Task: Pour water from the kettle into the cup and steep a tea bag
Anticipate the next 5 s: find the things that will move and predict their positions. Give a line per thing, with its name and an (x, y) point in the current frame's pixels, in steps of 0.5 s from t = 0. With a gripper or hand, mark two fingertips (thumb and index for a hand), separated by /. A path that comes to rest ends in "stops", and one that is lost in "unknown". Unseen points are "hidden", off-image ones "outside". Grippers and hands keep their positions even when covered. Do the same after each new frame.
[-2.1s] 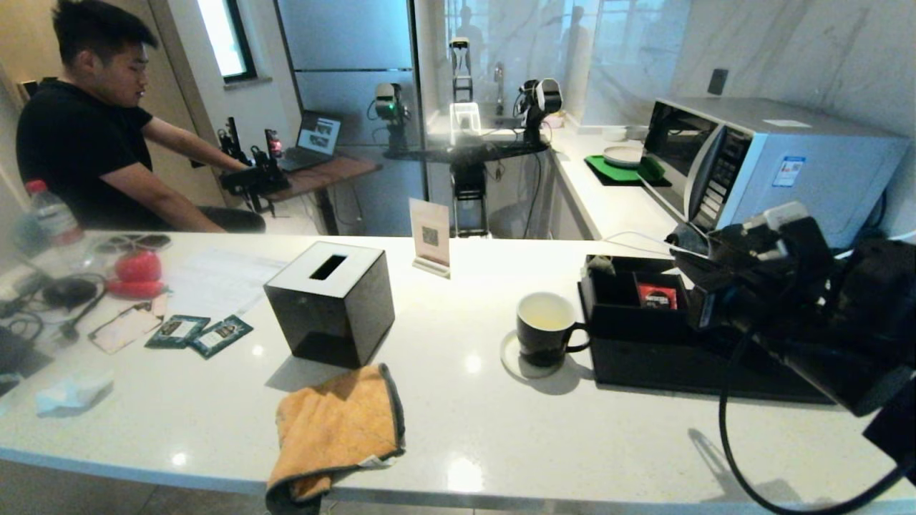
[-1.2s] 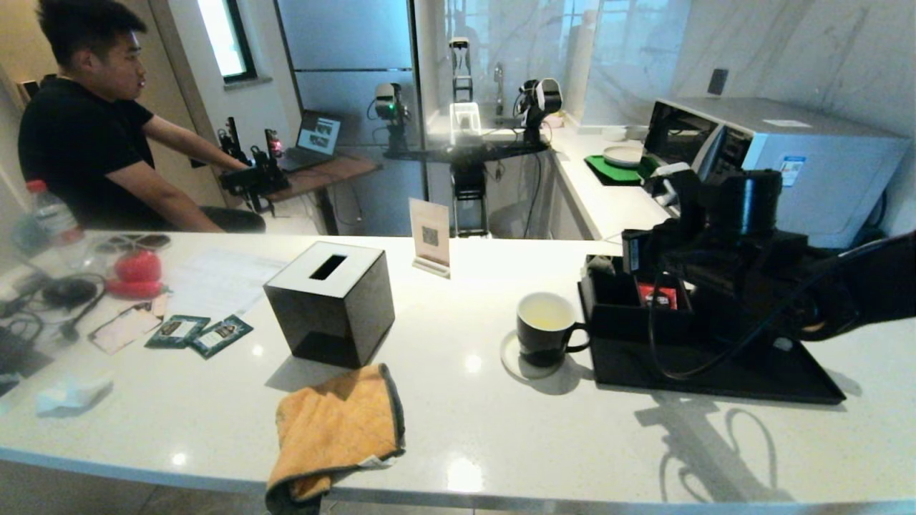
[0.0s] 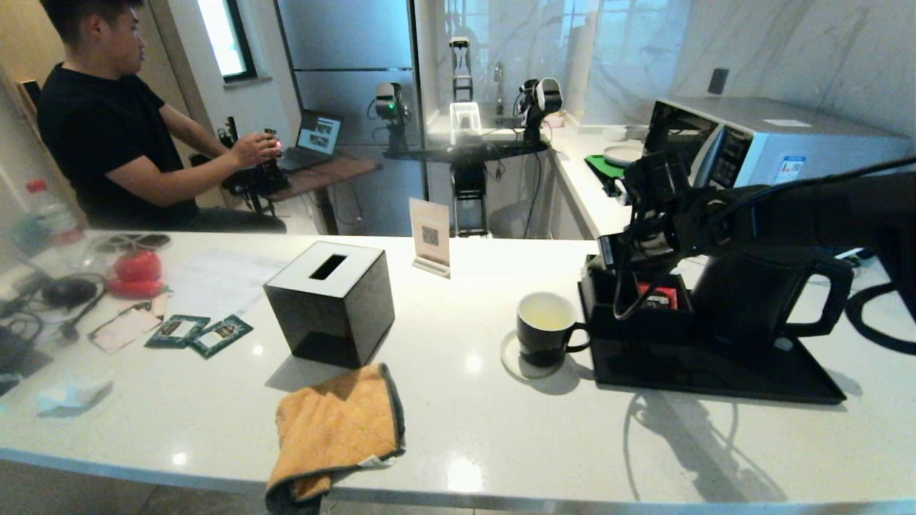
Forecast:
person's left hand: (240, 154)/(255, 160) (250, 146)/(260, 156) (233, 107)/(237, 101) (258, 160)/(275, 163) stops
person's right hand: (268, 136)/(281, 146) (210, 114)/(220, 122) (257, 140)/(271, 145) (269, 163)/(288, 163) (269, 165)/(287, 165) (269, 166)/(286, 166) (269, 166)/(286, 165) (271, 166)/(289, 163) (274, 165)/(291, 162) stops
robot's right gripper: (618, 250)/(619, 250) (600, 253)/(629, 249) (594, 258)/(640, 255) (584, 255)/(637, 256) (583, 255)/(639, 256) (581, 255)/(637, 257) (580, 258)/(636, 259) (592, 259)/(622, 260) (605, 257)/(607, 257) (606, 250)/(607, 250) (609, 237)/(610, 237)

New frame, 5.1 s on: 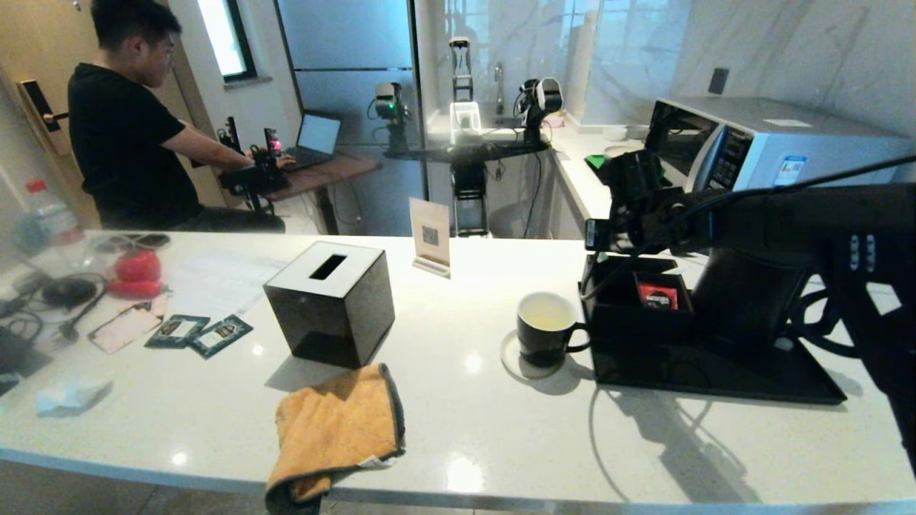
person's right hand: (279, 163)/(295, 159) (278, 164)/(294, 161) (277, 164)/(292, 162) (276, 165)/(291, 162) (275, 165)/(291, 163) (275, 166)/(291, 163) (282, 164)/(297, 161) (297, 164)/(312, 160) stops
robot's right gripper: (609, 235)/(611, 235) (611, 218)/(612, 218) (619, 210)/(620, 210) (626, 202)/(627, 202) (613, 186)/(615, 186) (572, 181)/(575, 181) (525, 190)/(527, 190) (508, 201)/(509, 201) (505, 207)/(507, 207) (506, 209)/(508, 209) (507, 214)/(509, 214)

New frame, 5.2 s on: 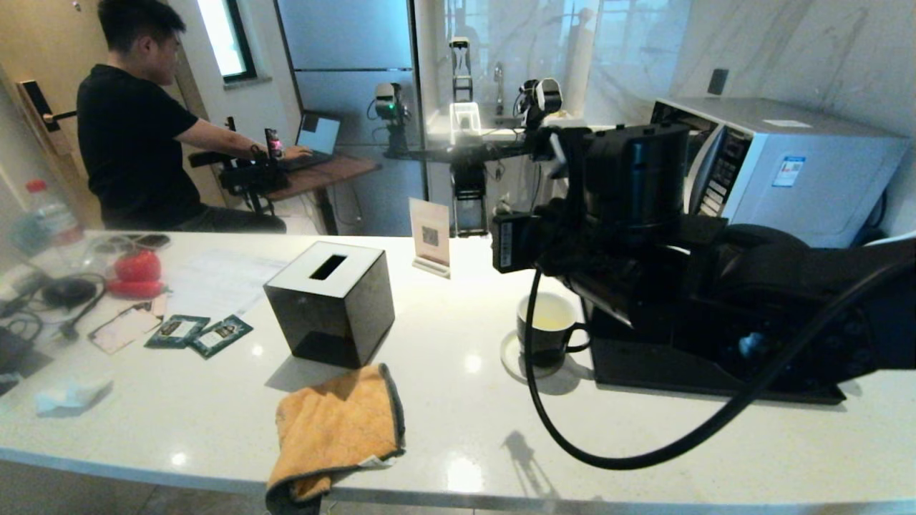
robot's left gripper: outside outside (16, 502)/(19, 503) (95, 358)/(97, 359) (272, 265)/(273, 266) (367, 252)/(369, 253) (417, 249)/(418, 250) (455, 239)/(465, 241) (477, 229)/(513, 239) (477, 222)/(523, 234) (474, 214)/(523, 227)
robot's right gripper: (507, 214)/(509, 214) (507, 212)/(509, 212) (509, 207)/(511, 207) (510, 200)/(512, 199) (508, 196)/(510, 195) (503, 184)/(505, 184) (502, 185)/(504, 184) (501, 186)/(503, 186) (497, 184)/(499, 183) (491, 191)/(493, 191) (490, 208)/(492, 208)

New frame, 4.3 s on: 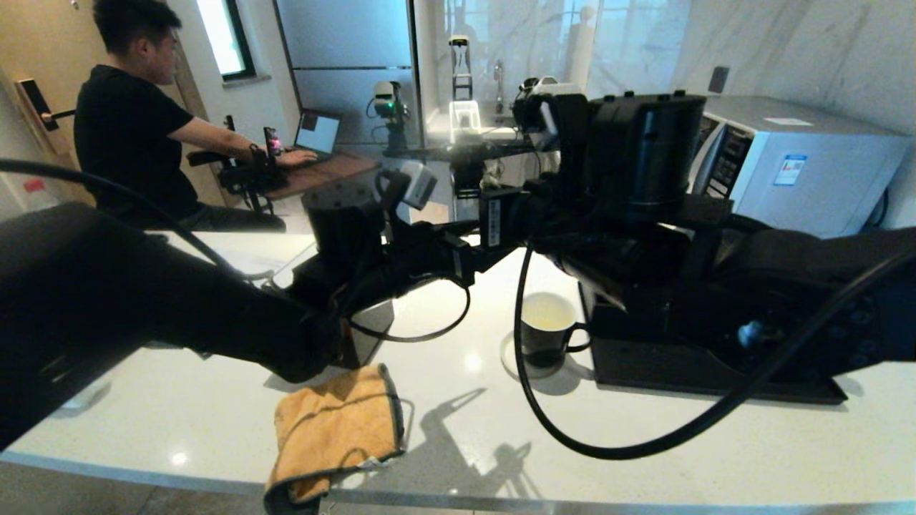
robot's left gripper: (478, 225)/(522, 236) (474, 216)/(524, 229) (474, 217)/(524, 231) (473, 221)/(524, 235) (469, 219)/(519, 233) (468, 219)/(518, 233) (473, 218)/(512, 229) (491, 221)/(492, 221) (491, 220)/(492, 220) (495, 230)/(496, 230) (493, 236)/(494, 236)
robot's right gripper: (495, 188)/(497, 187) (490, 206)/(492, 205) stops

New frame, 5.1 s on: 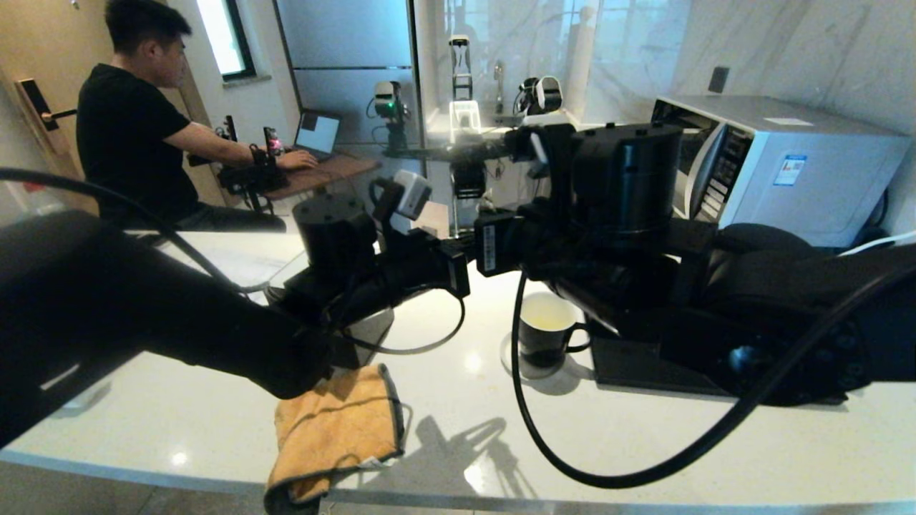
person's left hand: outside outside outside outside outside outside (224, 153)/(239, 161) (181, 180)/(195, 188) (155, 188)/(171, 196) (170, 189)/(185, 202) (185, 206)/(198, 220)
person's right hand: (305, 164)/(319, 160) (305, 164)/(321, 162) (305, 164)/(321, 162) (305, 166)/(321, 162) (305, 164)/(321, 162) (226, 161)/(243, 156) (158, 164)/(176, 160) (156, 187)/(173, 190) (152, 196)/(168, 201) (162, 200)/(180, 206) (178, 218)/(195, 225)
robot's left gripper: (493, 236)/(494, 237) (484, 238)/(501, 243) (478, 229)/(517, 243) (477, 241)/(525, 260) (479, 218)/(530, 236) (481, 215)/(534, 233) (484, 219)/(537, 238) (487, 219)/(539, 239) (491, 225)/(526, 238) (506, 232)/(507, 232) (505, 229)/(506, 229)

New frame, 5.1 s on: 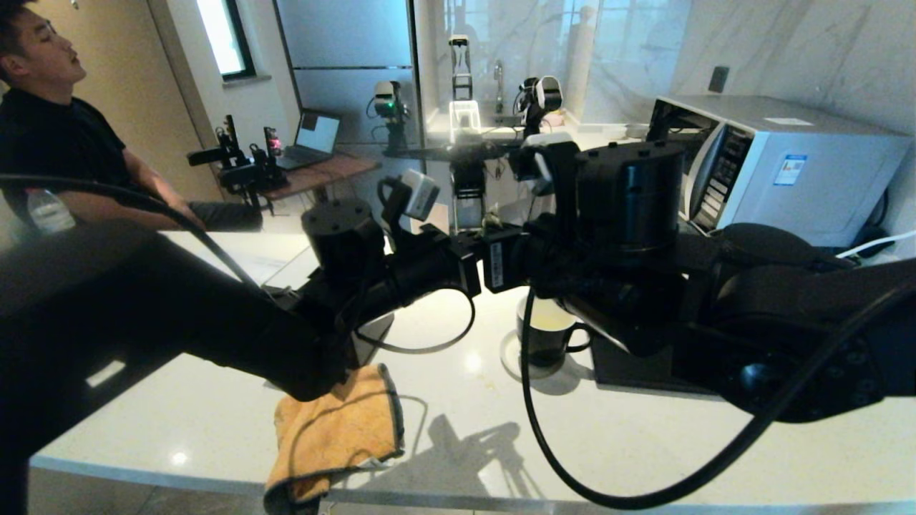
tea bag: (494, 225) (494, 225) (506, 232) (511, 308) (511, 319) (465, 320) (461, 317) (465, 320) (490, 326) (514, 336) (498, 343)
person's left hand: (188, 209)/(200, 223) (197, 216)/(212, 227) (201, 217)/(216, 229) (202, 216)/(217, 228) (202, 216)/(218, 227) (196, 219)/(209, 230) (199, 219)/(212, 230) (204, 217)/(219, 228) (211, 214)/(226, 224) (224, 205)/(238, 215) (217, 200)/(231, 207)
person's right hand: (180, 222)/(197, 229) (190, 223)/(207, 232) (193, 223)/(210, 232) (193, 222)/(209, 230) (193, 222)/(209, 230) (189, 226)/(205, 234) (192, 226)/(208, 235) (221, 224)/(238, 228) (241, 223)/(260, 226) (220, 227)/(238, 235) (184, 231)/(199, 242)
robot's left gripper: (504, 228)/(506, 229) (504, 228)/(505, 229) (504, 228)/(505, 228) (504, 227)/(505, 228) (504, 228)/(505, 228) (503, 229)/(504, 229) (503, 229)/(504, 229) (502, 237)/(504, 237) (509, 238)/(511, 239) (522, 241)/(523, 242) (522, 243)/(523, 243)
robot's right gripper: (497, 228)/(499, 227) (499, 226)/(501, 226) (512, 218)/(514, 218) (494, 218)/(534, 211) (491, 214)/(556, 202) (551, 207)/(627, 199) (619, 198)/(703, 196) (688, 193)/(723, 193) (786, 193)/(788, 193) (894, 248)/(896, 248) outside

